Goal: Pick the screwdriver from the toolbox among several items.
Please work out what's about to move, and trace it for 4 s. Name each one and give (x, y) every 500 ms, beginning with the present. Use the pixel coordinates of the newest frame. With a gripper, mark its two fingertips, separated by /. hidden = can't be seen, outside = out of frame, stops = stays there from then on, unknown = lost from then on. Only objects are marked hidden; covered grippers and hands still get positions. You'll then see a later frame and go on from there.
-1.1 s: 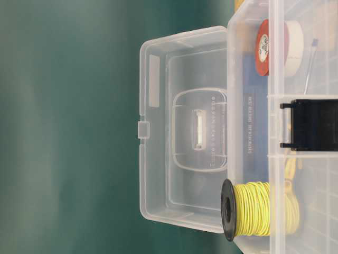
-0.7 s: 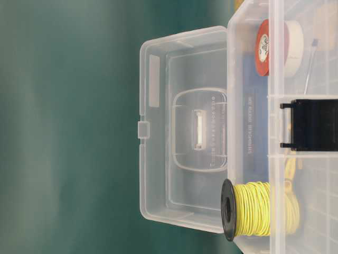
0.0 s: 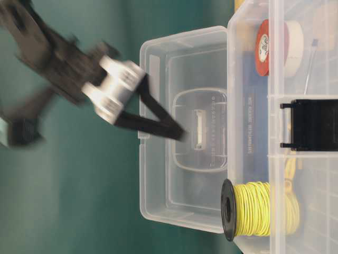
yellow and black screwdriver: (299, 124) (299, 124) (294, 122) (190, 111) hidden hidden hidden hidden hidden
black robot gripper: (185, 137)/(181, 134) (300, 144)/(292, 141) (301, 138)/(295, 136) (198, 129)/(192, 126) outside outside outside outside outside

